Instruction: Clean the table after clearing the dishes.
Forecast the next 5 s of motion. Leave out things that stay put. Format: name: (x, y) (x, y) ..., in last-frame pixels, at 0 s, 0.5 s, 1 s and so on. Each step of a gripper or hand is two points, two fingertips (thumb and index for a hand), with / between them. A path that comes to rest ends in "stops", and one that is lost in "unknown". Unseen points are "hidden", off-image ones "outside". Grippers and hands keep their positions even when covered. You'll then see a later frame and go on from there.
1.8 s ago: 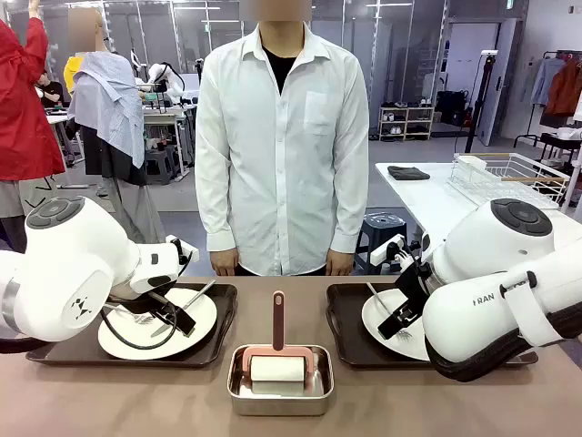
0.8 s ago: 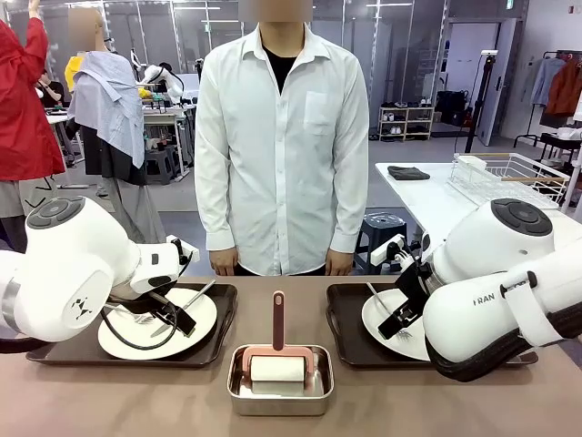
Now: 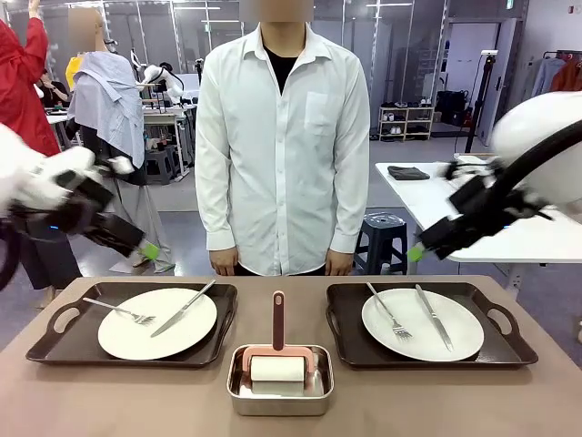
dark brown tray: (427, 326) (427, 326) (427, 326) (427, 326) (427, 326) (427, 326) (421, 318) (404, 292) (405, 250) (419, 209) (427, 192)
white plate: (423, 325) (423, 325) (423, 325) (423, 325) (423, 325) (423, 325) (417, 317) (403, 288) (405, 246) (418, 208) hidden
silver fork: (390, 314) (390, 314) (390, 314) (390, 314) (390, 314) (390, 314) (386, 308) (376, 286) (388, 249) (414, 212) hidden
silver knife: (435, 318) (435, 318) (435, 318) (435, 318) (435, 318) (435, 318) (429, 310) (409, 281) (405, 240) (414, 203) hidden
hand on the left: (236, 269)/(231, 278) (236, 269)/(232, 278) (236, 269)/(231, 278) (234, 269)/(228, 278) (276, 265)/(276, 274) (317, 283)/(312, 292) (329, 295)/(321, 305) (322, 280)/(321, 293) (353, 252)/(351, 264) (403, 221)/(397, 230) outside
hand on the right: (327, 270)/(333, 278) (328, 270)/(334, 278) (327, 270)/(332, 278) (324, 270)/(329, 278) (391, 260)/(398, 270) (449, 278)/(463, 284) (457, 284)/(473, 285) (419, 257)/(432, 256) (391, 222)/(402, 220) (387, 191)/(394, 189) outside
robot's left gripper: (152, 254)/(132, 252) outside outside outside stops
robot's right gripper: (439, 257)/(415, 256) (574, 272)/(563, 245) outside outside outside outside outside outside outside (535, 239)/(519, 220) (389, 259)/(372, 269)

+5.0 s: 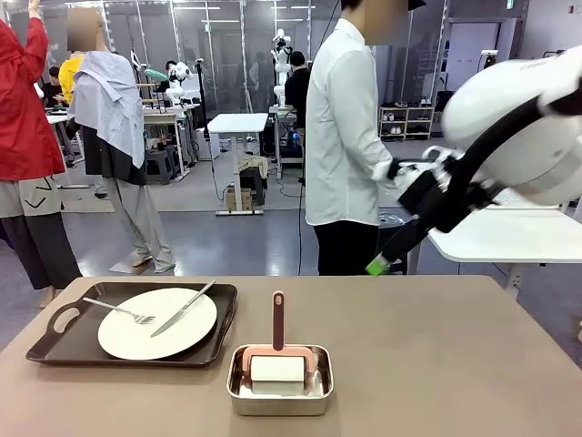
pink lint roller: (278, 349) (278, 349) (278, 349) (278, 349) (278, 349) (278, 349) (278, 349) (278, 349) (278, 349) (281, 336) (287, 303)
dark brown tray: (427, 192) (433, 191) (437, 191) stops
silver fork: hidden hidden hidden (427, 193) hidden hidden hidden hidden hidden hidden (473, 168)
dark gray cloth: (408, 173) hidden hidden hidden hidden (416, 164) hidden hidden hidden hidden hidden
hand on the left: outside outside outside (436, 187)/(431, 194) outside outside outside outside outside outside (475, 160)/(471, 166)
robot's right gripper: (389, 259)/(372, 269) (378, 271)/(362, 285) (377, 270)/(362, 284) (321, 278)/(315, 296) (295, 280)/(295, 298) (286, 286)/(285, 303) (282, 303)/(280, 320) (280, 314)/(278, 326) (281, 321)/(280, 325) (279, 321)/(278, 323) (290, 284)/(287, 287)

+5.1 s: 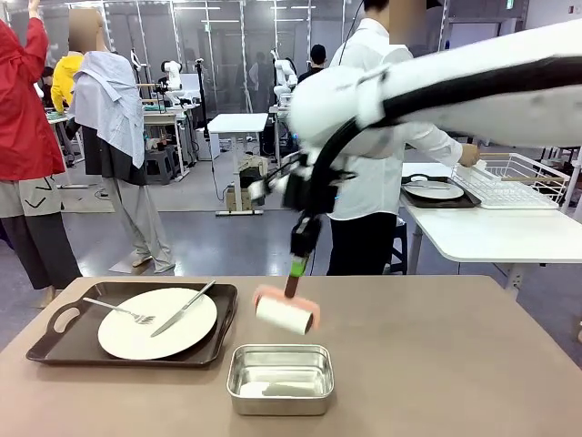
pink lint roller: (288, 297) (376, 288) (379, 292) (381, 303) (377, 323) (377, 328) (386, 329) (438, 330) (483, 331) (493, 331) (491, 316)
silver knife: (428, 187) (428, 187) hidden hidden (435, 140) (433, 141) (434, 133) (459, 143) (474, 154) (474, 162) (475, 165)
dark gray cloth: hidden hidden hidden (431, 159) (438, 146) (434, 147) (437, 138) (419, 145) (409, 153) (411, 156) hidden
hand on the left: (475, 160)/(471, 166) (433, 185)/(438, 188) (434, 169)/(434, 175) (431, 153)/(428, 161) (427, 137)/(425, 147) (425, 139)/(423, 149) (428, 129)/(427, 139) (460, 136)/(458, 146) (481, 145)/(477, 154) (478, 155)/(473, 163) (461, 183)/(454, 192)
robot's right gripper: (302, 269)/(299, 272) (400, 272)/(395, 270) (407, 285)/(402, 282) (408, 288)/(403, 284) (400, 315)/(395, 310) (398, 319)/(393, 313) (408, 320)/(402, 314) (469, 319)/(463, 314) (510, 317)/(502, 312) (517, 315)/(508, 311) (513, 296)/(504, 292)

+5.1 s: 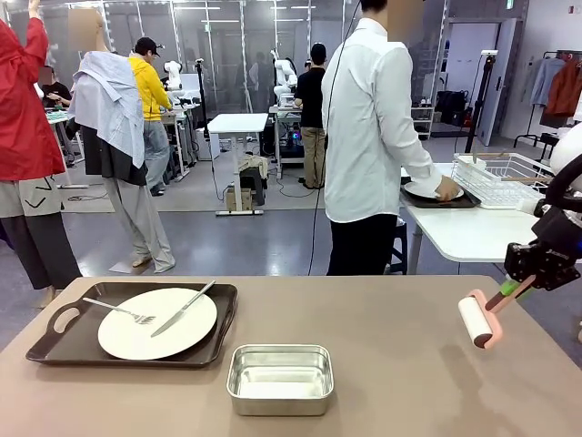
pink lint roller: (490, 312) (490, 315) (491, 317) (477, 319) (407, 321) (337, 323) (310, 322) (297, 325) (279, 335) (281, 347) (282, 352)
white plate: (433, 189) (435, 176) (437, 162) (438, 151) hidden hidden hidden hidden hidden hidden hidden
hand on the left: (457, 189)/(450, 199) (449, 174)/(443, 184) (442, 158)/(436, 169) (436, 146)/(431, 157) outside outside outside outside outside outside outside
robot's right gripper: (514, 297)/(505, 293) (514, 304)/(505, 301) (514, 303)/(505, 299) (502, 294)/(494, 291) (401, 258)/(395, 259) (320, 289)/(316, 294) (315, 292)/(312, 298) (301, 293)/(298, 299) (280, 310)/(278, 316) (282, 323)/(281, 328) (286, 317)/(283, 330)

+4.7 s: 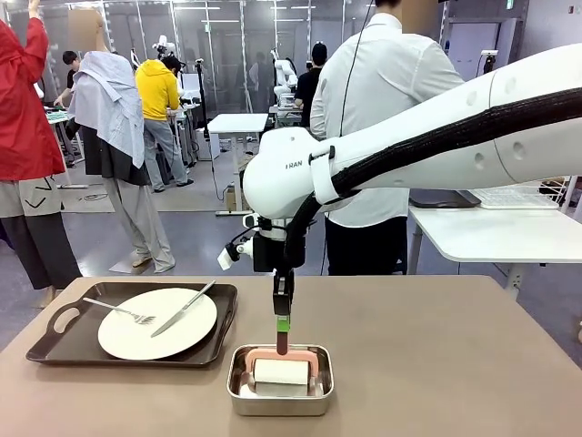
hand on the left: outside outside (393, 218)/(382, 225) (394, 218)/(384, 225) (394, 218)/(384, 226) (386, 219)/(376, 228) outside outside outside (213, 264)/(208, 272) (127, 254)/(116, 260)
hand on the right: outside outside outside outside outside outside (381, 193)/(389, 200) (367, 221)/(374, 228) (353, 250)/(359, 257) (333, 270)/(338, 278) (286, 259)/(288, 270)
robot's right gripper: (285, 324)/(283, 329) (288, 309)/(284, 329) (288, 302)/(285, 321) (289, 296)/(284, 316) (289, 296)/(284, 316) (289, 296)/(284, 316) (337, 240)/(324, 238) (483, 244)/(474, 216) (547, 276)/(550, 237) stops

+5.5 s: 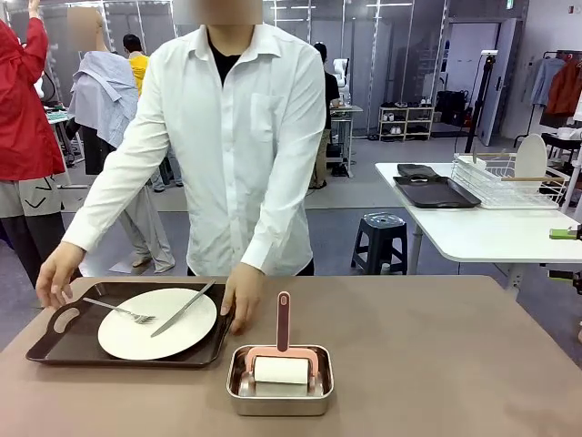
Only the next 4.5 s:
dark brown tray: (138, 325) (180, 302) (239, 273) (358, 219) (395, 195) (421, 184) (430, 186) (435, 188) stops
white plate: (157, 324) (196, 299) (251, 267) (357, 213) (392, 189) (416, 179) (424, 182) (429, 185) stops
silver fork: (121, 310) (155, 291) (210, 266) (336, 221) hidden hidden hidden hidden hidden (438, 190)
silver knife: (183, 310) (216, 286) (260, 255) (348, 202) hidden hidden hidden hidden hidden (423, 183)
hand on the left: (67, 295)/(50, 307) (103, 285)/(96, 303) (164, 269)/(167, 290) (323, 227)/(325, 241) (401, 201)/(398, 211) (446, 187)/(440, 196) (450, 188)/(445, 198) (452, 190)/(449, 201) (448, 190)/(447, 200) (446, 186)/(449, 192)
hand on the right: (224, 313)/(236, 331) (259, 286)/(270, 296) (302, 252)/(313, 255) (370, 191)/(381, 193) outside outside outside outside outside (402, 173)/(408, 169)
robot's left gripper: outside outside outside outside outside (132, 287)/(127, 278) (153, 303)/(153, 285) (150, 307)/(153, 287) (202, 286)/(212, 267) (256, 285)/(269, 269)

